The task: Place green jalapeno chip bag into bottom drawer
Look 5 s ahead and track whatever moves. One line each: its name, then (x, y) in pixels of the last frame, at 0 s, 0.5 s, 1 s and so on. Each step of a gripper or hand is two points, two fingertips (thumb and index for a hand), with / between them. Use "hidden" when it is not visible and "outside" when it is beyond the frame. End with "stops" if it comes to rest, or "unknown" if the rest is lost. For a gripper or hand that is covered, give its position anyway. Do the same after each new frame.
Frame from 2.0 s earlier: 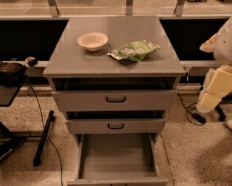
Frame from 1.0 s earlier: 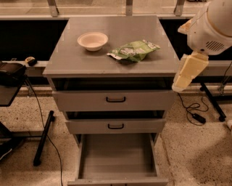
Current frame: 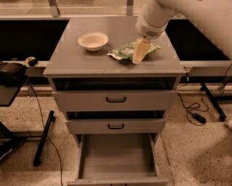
green jalapeno chip bag: (134, 51) (133, 51) (133, 51) (132, 51) (132, 50) (132, 50) (132, 50) (132, 50) (132, 50) (129, 52) (119, 59)
robot gripper: (136, 62)/(138, 28) (130, 63)/(134, 34) (124, 64)/(129, 41) (119, 66)/(125, 44) (119, 71)/(124, 38) (119, 65)/(125, 31) (118, 59)/(125, 27) (114, 62)/(121, 32) (114, 60)/(119, 41) (113, 56)/(116, 48) (105, 55)/(107, 48)

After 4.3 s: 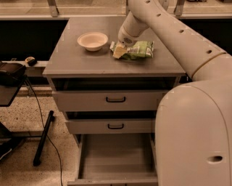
green jalapeno chip bag: (132, 50) (122, 57) (112, 63) (102, 68) (98, 70) (108, 99) (112, 112) (112, 116) (116, 129) stops
robot gripper: (116, 57)/(119, 49) (108, 56)/(110, 48) (100, 55)/(101, 47) (92, 54)/(94, 46) (89, 55)/(92, 45) (99, 89)/(100, 82) (103, 104)/(104, 98) (105, 109)/(105, 103) (109, 122)/(111, 117) (112, 125)/(112, 120) (112, 126)/(112, 121)
human hand: outside outside outside (219, 87)/(217, 84) (225, 121)/(224, 116) outside outside outside outside outside outside

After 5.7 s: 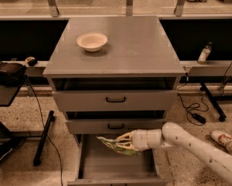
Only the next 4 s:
green jalapeno chip bag: (118, 146) (119, 156) (119, 161) (119, 164) (120, 166) (120, 168) (120, 169) (117, 170) (113, 171)
robot gripper: (116, 145)/(117, 139) (117, 154)/(118, 149) (117, 158)/(118, 154) (118, 161)/(118, 157) (118, 163)/(118, 159) (118, 165)/(118, 161) (118, 167)/(119, 161) (124, 175)/(122, 153) (129, 183)/(125, 146)

